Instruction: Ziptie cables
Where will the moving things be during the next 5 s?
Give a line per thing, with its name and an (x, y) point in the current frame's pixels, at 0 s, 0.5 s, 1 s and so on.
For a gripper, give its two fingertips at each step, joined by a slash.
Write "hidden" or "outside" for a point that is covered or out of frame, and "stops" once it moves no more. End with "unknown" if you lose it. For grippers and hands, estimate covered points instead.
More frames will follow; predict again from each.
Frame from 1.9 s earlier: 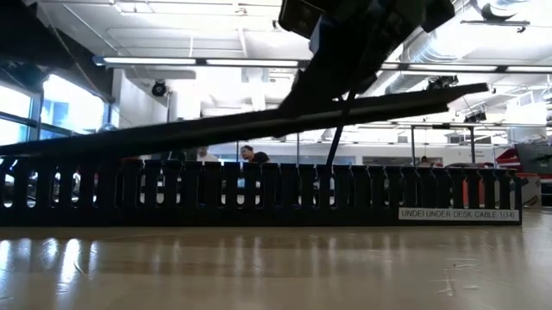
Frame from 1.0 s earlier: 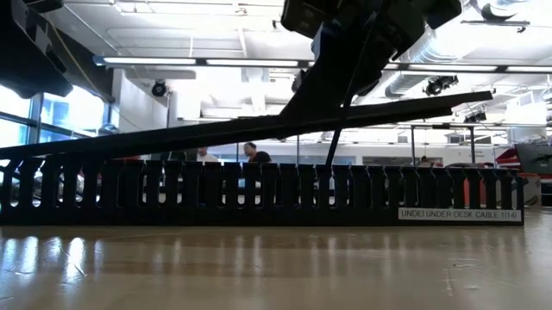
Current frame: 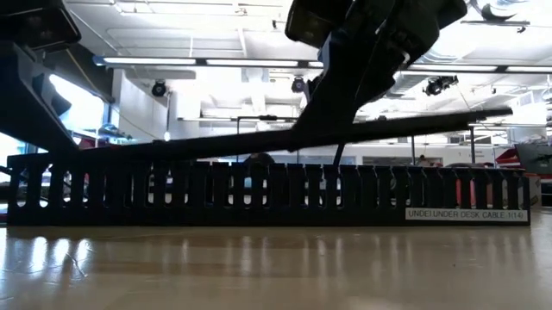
black slotted cable tray: (268, 194) (282, 194) (301, 195) (300, 195) (303, 195) (304, 195) (304, 195) (307, 196) (310, 196) stops
long black tray cover: (260, 141) (279, 149) (301, 157) (303, 159) (306, 155) (306, 167) (305, 182) (304, 188) (303, 191) stops
black zip tie: (352, 108) (358, 108) (365, 109) (354, 108) (359, 106) (362, 103) (363, 100) (362, 98) stops
robot's left gripper: (70, 160)/(70, 160) (72, 161)/(72, 161) (91, 160)/(91, 160) (140, 111)/(140, 111) (171, 104)/(171, 104) (151, 66)/(151, 66) (146, 113)/(146, 113) (206, 142)/(206, 141) (211, 175)/(213, 176) (205, 193)/(206, 190) (198, 199)/(198, 198)
robot's right gripper: (295, 136)/(289, 145) (301, 164)/(295, 170) (310, 158)/(306, 169) (304, 169)/(304, 178) (307, 163)/(305, 172) (298, 107)/(297, 111) (300, 174)/(299, 174) (315, 217)/(312, 217) (314, 200)/(314, 200) (309, 187)/(309, 187) (300, 165)/(300, 165)

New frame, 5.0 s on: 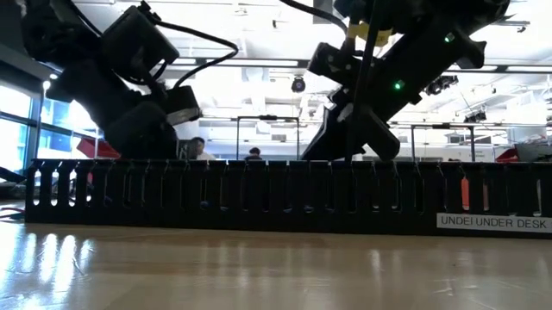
black slotted cable tray: (313, 196) (306, 196) (298, 196) stops
long black tray cover: (300, 191) (278, 177) (257, 162) (257, 162) (258, 166) (266, 184) (267, 192) stops
robot's left gripper: (198, 199)/(198, 198) (191, 190)/(190, 191) (188, 162)/(187, 167) (189, 159)/(188, 163) (185, 164)/(183, 171) (182, 133)/(181, 145) (197, 138)/(201, 138) (200, 137)/(204, 137) (199, 140)/(202, 139) (183, 164)/(178, 163) (197, 167)/(196, 166)
robot's right gripper: (300, 165)/(300, 165) (285, 120)/(287, 127) (258, 147)/(262, 172) (268, 162)/(266, 193) (261, 165)/(261, 177) (267, 195)/(267, 195) (268, 185)/(268, 185) (268, 210)/(267, 201) (259, 194)/(250, 188) (255, 232)/(253, 225) (234, 213)/(243, 208)

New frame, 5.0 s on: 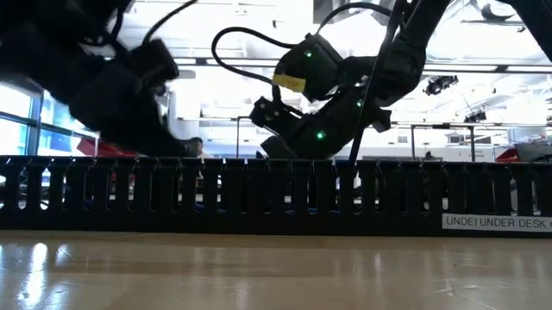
robot's left gripper: (197, 167)/(196, 166) (208, 129)/(207, 124) (206, 134)/(205, 129) (205, 135)/(204, 130) (203, 138)/(201, 134) stops
robot's right gripper: (234, 213)/(243, 208) (231, 197)/(233, 193) (233, 225)/(234, 218) (230, 178)/(234, 177) (232, 204)/(236, 198) (225, 195)/(231, 189) (237, 216)/(242, 210) (241, 219)/(244, 214) (236, 214)/(241, 209) (250, 182)/(253, 179) (256, 169)/(258, 169)

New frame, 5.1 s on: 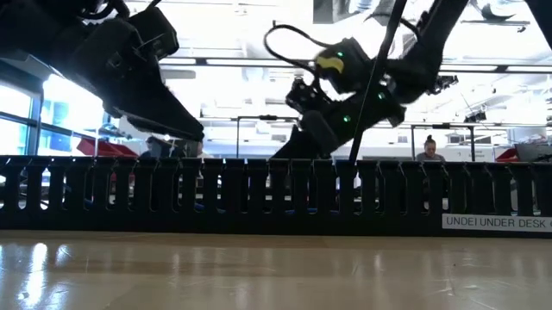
long black tray cover: (267, 194) (272, 194) (276, 194) (285, 183) (292, 122) (284, 119) (277, 116) (269, 113) (271, 113) (273, 114) (275, 115)
robot's left gripper: (203, 137)/(202, 131) (210, 127)/(210, 118) (219, 83)/(222, 74) outside (158, 11)/outside (137, 7)/(137, 7) (100, 60)/(100, 60) (76, 89)/(76, 89) (55, 101)/(55, 101) (46, 121)/(46, 121) (56, 128)/(56, 128)
robot's right gripper: (261, 171)/(262, 171) (261, 205)/(266, 201) (265, 235)/(268, 231) (272, 199)/(274, 197) (284, 122)/(284, 130) (281, 84)/(279, 102) (279, 97)/(278, 116) (286, 100)/(284, 119) (290, 104)/(288, 121) stops

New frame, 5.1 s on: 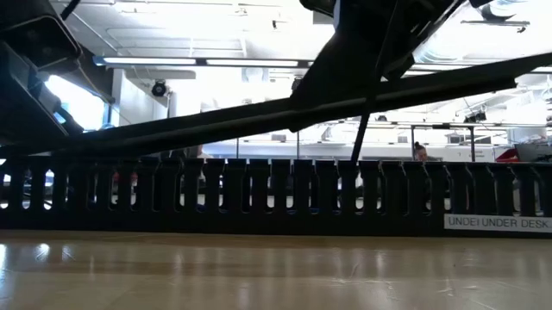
black slotted cable tray: (300, 196) (306, 196) (319, 198) (322, 199) (326, 200) (326, 200) (326, 200) (326, 200) (340, 201) stops
long black tray cover: (276, 115) (292, 140) (319, 151) (322, 155) (326, 155) (326, 153) (326, 153) (326, 153) (340, 152) stops
black zip tie: (373, 91) (379, 90) (386, 86) (392, 86) (403, 84) (403, 84) (403, 84) (404, 84) (393, 83) (393, 83) (457, 186)
robot's left gripper: (61, 141)/(61, 141) (59, 160)/(59, 160) (123, 111)/(123, 111) (204, 151)/(204, 151) (210, 194)/(210, 194) (211, 193)/(211, 193) (212, 191)/(212, 191) (218, 187)/(218, 187) stops
robot's right gripper: (292, 106)/(290, 123) (305, 134)/(301, 147) (312, 156)/(308, 167) (312, 158)/(308, 167) (320, 162)/(315, 171) (329, 42)/(312, 102) (402, 98)/(400, 118) (415, 144)/(414, 150) (406, 126)/(404, 129) (339, 73)/(316, 113) (363, 182)/(334, 188)

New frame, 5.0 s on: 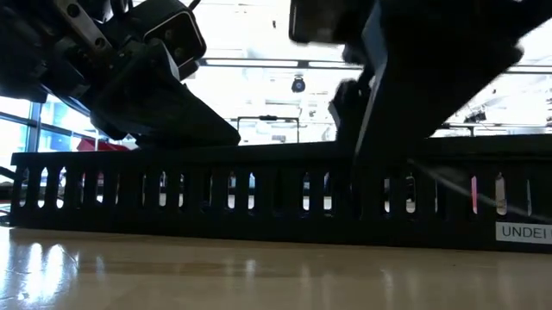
black slotted cable tray: (340, 201) (337, 201) (337, 201) (336, 201) (336, 201) (336, 201) (337, 201) (336, 201) (328, 200) (317, 199) (305, 197)
long black tray cover: (340, 152) (337, 154) (337, 153) (336, 152) (336, 154) (336, 154) (337, 157) (336, 159) (328, 159) (317, 160) (305, 162)
black zip tie: (457, 186) (466, 185) (473, 170) (470, 167) (470, 169) (470, 169) (470, 172) (472, 174) (480, 176) (472, 179) (454, 183)
robot's left gripper: (220, 184)/(220, 184) (214, 184)/(214, 184) (214, 183)/(214, 183) (215, 183)/(215, 183) (216, 182)/(216, 182) (301, 113)/(301, 113) (326, 197)/(326, 197) (328, 193)/(328, 193) (332, 188)/(332, 188) (232, 102)/(232, 102) (94, 161)/(94, 161)
robot's right gripper: (363, 182)/(334, 188) (367, 206)/(351, 202) (370, 201)/(352, 200) (343, 67)/(335, 94) (371, 159)/(370, 160) (371, 165)/(371, 165) (420, 71)/(420, 71) (548, 174)/(548, 174) outside (544, 170)/(544, 170) (519, 167)/(519, 167)

